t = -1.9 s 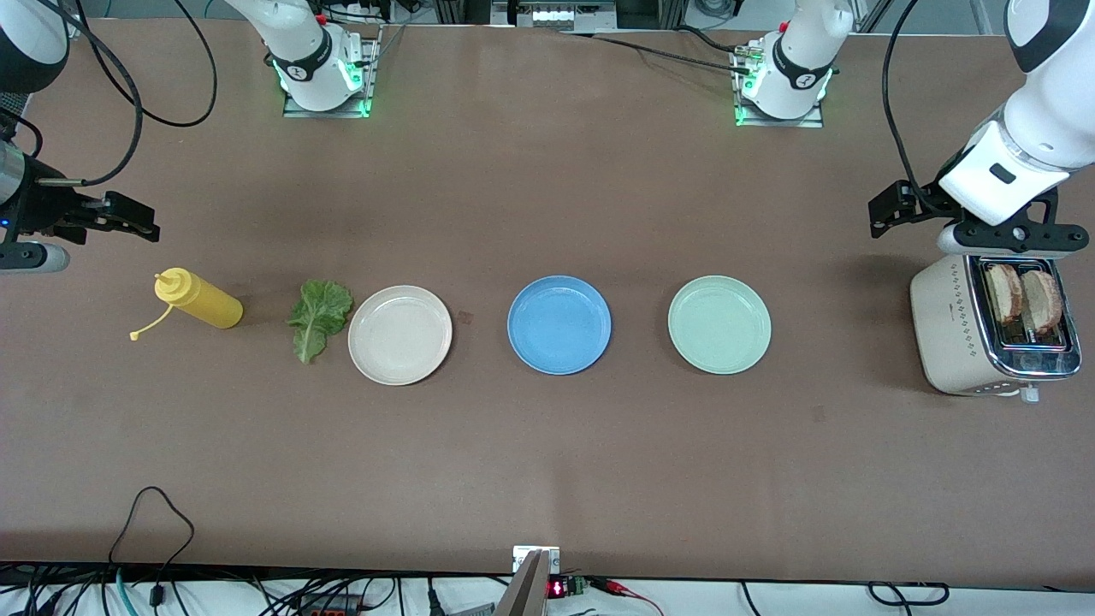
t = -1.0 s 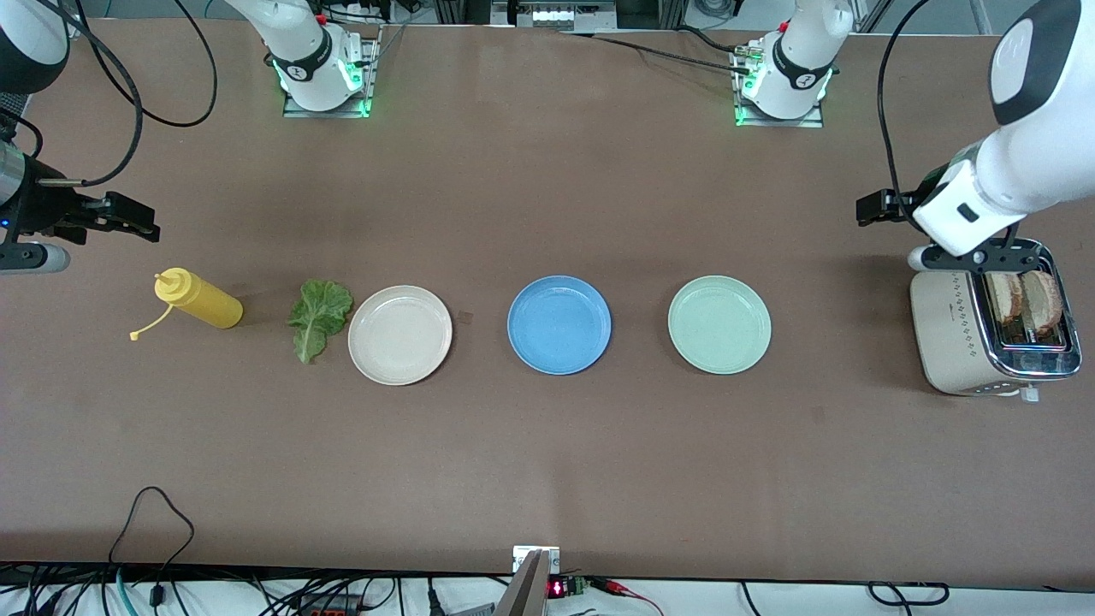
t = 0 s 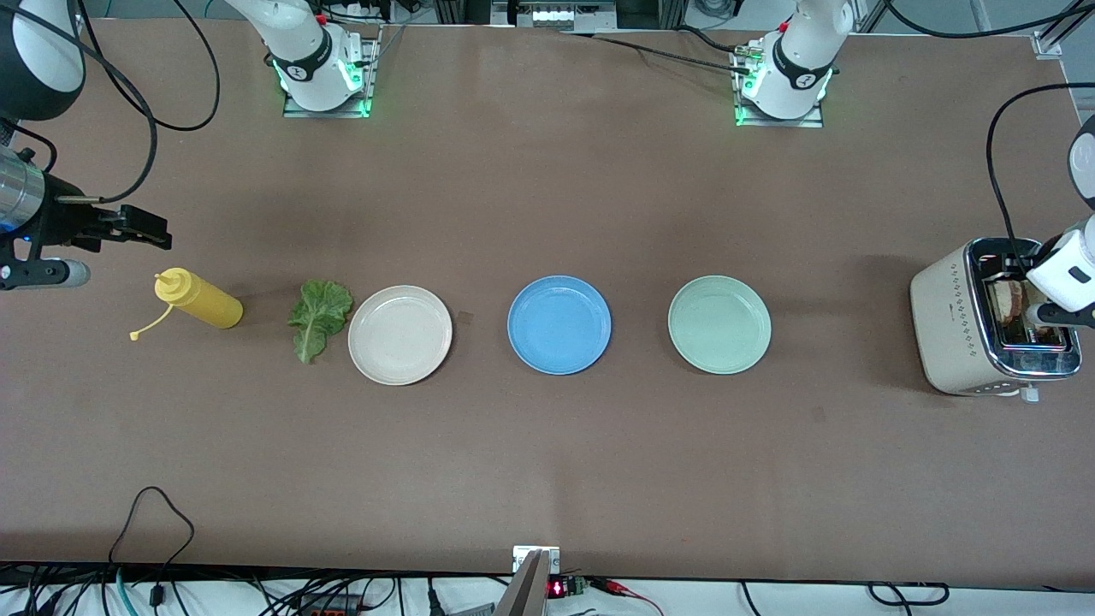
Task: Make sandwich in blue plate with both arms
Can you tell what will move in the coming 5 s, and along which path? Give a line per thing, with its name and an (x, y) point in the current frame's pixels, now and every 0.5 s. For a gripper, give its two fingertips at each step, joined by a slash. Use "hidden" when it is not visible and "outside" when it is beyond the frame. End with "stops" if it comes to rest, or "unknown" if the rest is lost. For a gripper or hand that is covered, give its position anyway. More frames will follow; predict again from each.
bread slice: (1004, 294) (1003, 299) (991, 291) (980, 283) (862, 263) (732, 261) (643, 288) (597, 310) (570, 315) (553, 320) (561, 325)
robot's left gripper: (990, 280)/(1055, 282) (989, 287)/(1023, 290) (1004, 286)/(1010, 286) (1011, 257)/(1016, 257) (885, 251)/(889, 253) (744, 237)/(747, 239) (663, 282)/(664, 284) (594, 312)/(596, 313) (570, 308)/(571, 309) (572, 309)/(583, 322) (615, 287)/(638, 314)
robot's right gripper: (100, 246)/(165, 243) (116, 252)/(180, 248) (152, 269)/(212, 264) (243, 316)/(296, 318) (263, 341)/(309, 346) (273, 340)/(318, 345) (278, 340)/(321, 345) (282, 339)/(321, 344) (284, 339)/(322, 343) (298, 341)/(312, 342) (301, 343)/(303, 343)

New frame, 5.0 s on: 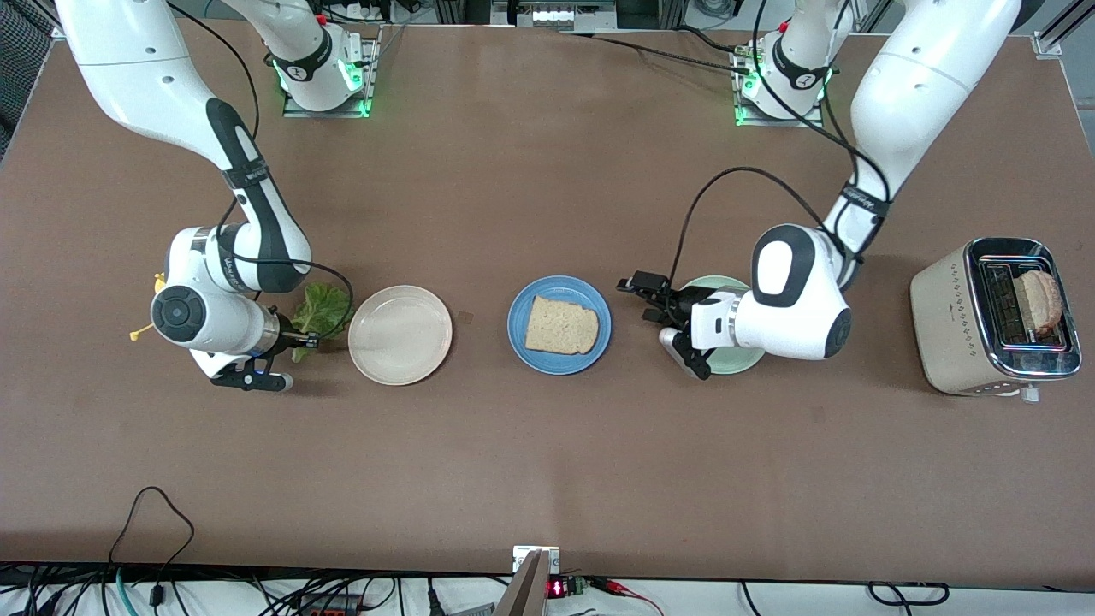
green lettuce leaf: (320, 315) (356, 300) (478, 305) (551, 313) stops
robot's left gripper: (617, 286)/(640, 313) (700, 263)/(738, 293) (806, 255)/(859, 287) (896, 266)/(965, 291) (889, 268)/(962, 282) (883, 268)/(955, 281) stops
robot's right gripper: (301, 343)/(303, 343) (333, 330)/(335, 330) (456, 320)/(457, 321) (523, 326)/(524, 328) (520, 323)/(531, 341) (448, 313)/(476, 349) (299, 249)/(343, 276) (129, 196)/(183, 195) (21, 203)/(67, 177) (31, 250)/(69, 215) (92, 302)/(118, 264)

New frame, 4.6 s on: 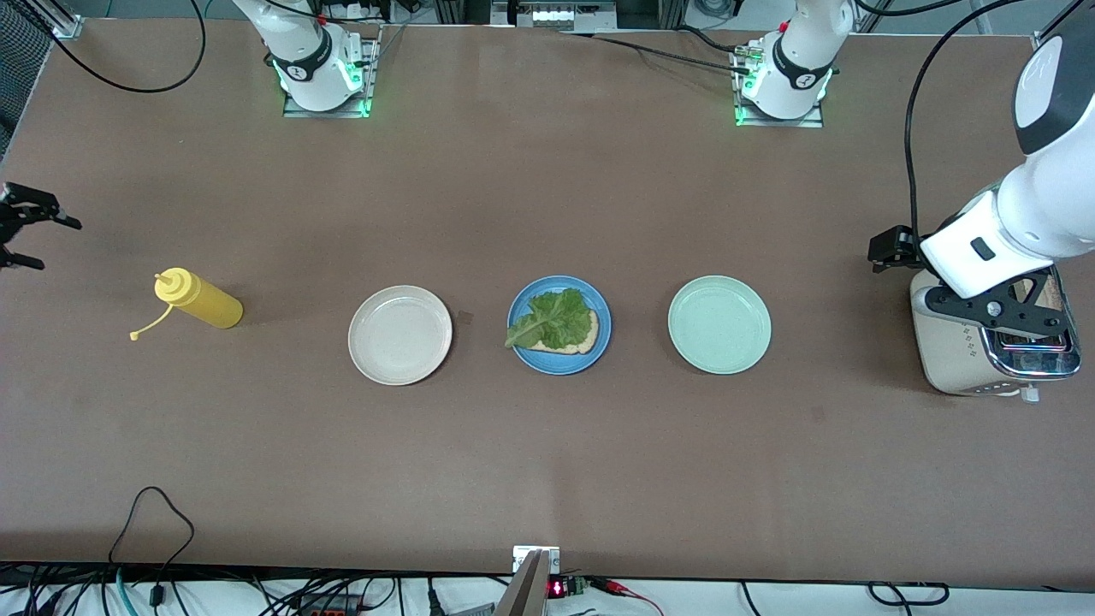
yellow squeeze bottle: (200, 299) (200, 299) (200, 299) (200, 299) (200, 299) (200, 301) (199, 306) (193, 320) (232, 326) (331, 319) (410, 304)
robot's right gripper: (45, 265)/(79, 228) (106, 316)/(131, 277) (140, 331)/(159, 289) (162, 324)/(178, 281) (184, 322)/(197, 279) (208, 326)/(218, 283) (223, 325)/(230, 296) (216, 349)/(222, 321) (234, 357)/(239, 326) (316, 347)/(321, 316) (394, 323)/(399, 294)

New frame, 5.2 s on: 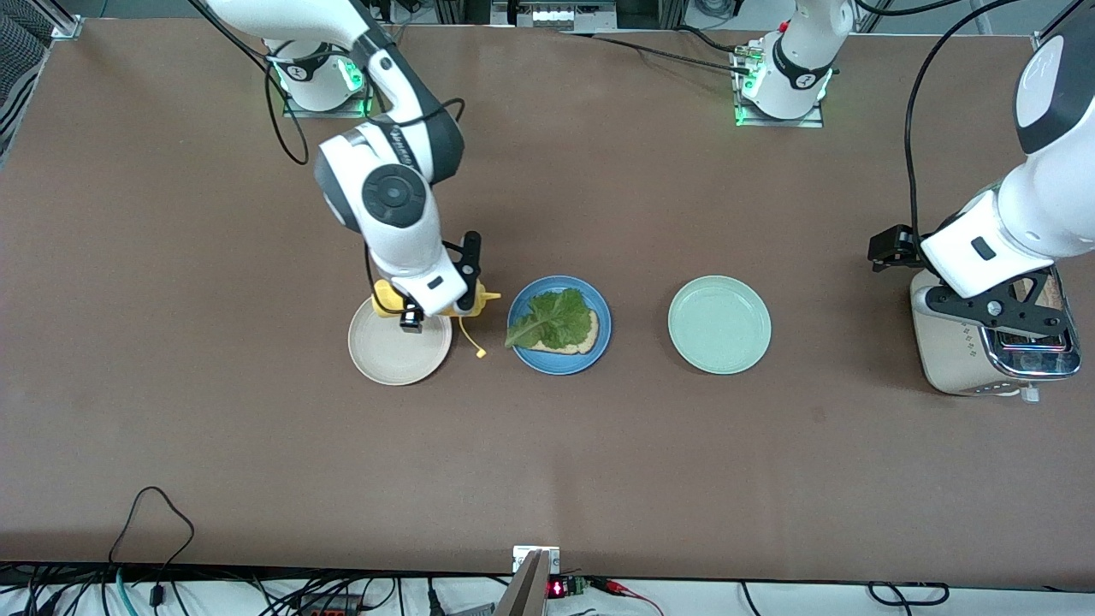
yellow squeeze bottle: (431, 299) (448, 311) (400, 321) (285, 307) (180, 290) (194, 296) (208, 301) (217, 305) stops
robot's left gripper: (877, 265)/(949, 279) (877, 265)/(949, 279) (877, 265)/(949, 279) (883, 265)/(955, 279) (893, 264)/(965, 276) (915, 262)/(987, 271) (959, 257)/(1029, 257) (990, 293)/(1059, 293) (1015, 301)/(1080, 304) (1020, 301)/(1053, 303) (1034, 294)/(1042, 295)
robot's right gripper: (415, 320)/(420, 292) (434, 333)/(437, 306) (388, 349)/(395, 321) (267, 328)/(277, 297) (181, 312)/(186, 280) (193, 311)/(197, 284) (231, 318)/(235, 294) (237, 325)/(241, 290) (189, 328)/(197, 284) (79, 315)/(97, 266) outside/(26, 235)

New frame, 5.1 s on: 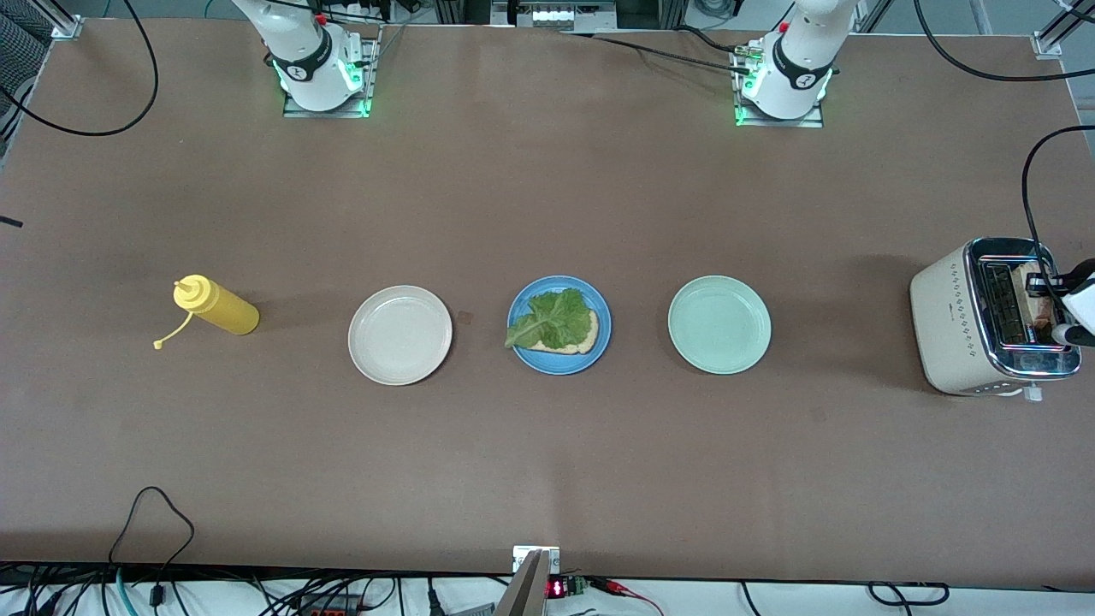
bread slice: (1033, 294) (1010, 279) (936, 261) (748, 267) (630, 281) (548, 298) (544, 314) (556, 318) stops
robot's left gripper: (1033, 291)/(1041, 292) (1026, 267)/(1032, 268) (955, 246)/(960, 248) (776, 244)/(780, 247) (615, 284)/(618, 286) (567, 299)/(569, 301) (563, 310)/(566, 314) (618, 296)/(632, 321) (692, 275)/(718, 309) (798, 238)/(846, 275) (865, 246)/(929, 271)
robot's right gripper: outside/(24, 228) (48, 260)/(105, 206) (90, 255)/(158, 230) (56, 242)/(129, 223) (63, 243)/(134, 235) (69, 241)/(134, 239) (62, 237)/(128, 235) (55, 233)/(123, 230) (60, 236)/(126, 233) (62, 237)/(129, 234) (70, 240)/(139, 236)

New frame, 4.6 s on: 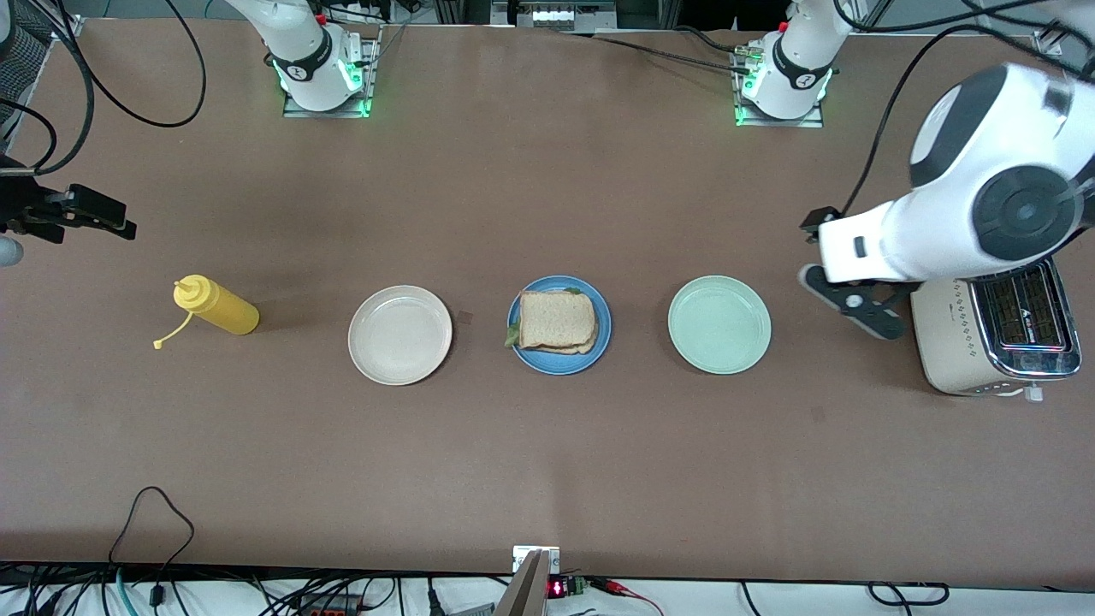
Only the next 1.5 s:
robot's left gripper: (811, 238)/(863, 274) (873, 243)/(938, 266) (875, 212)/(943, 229) (874, 212)/(942, 229)

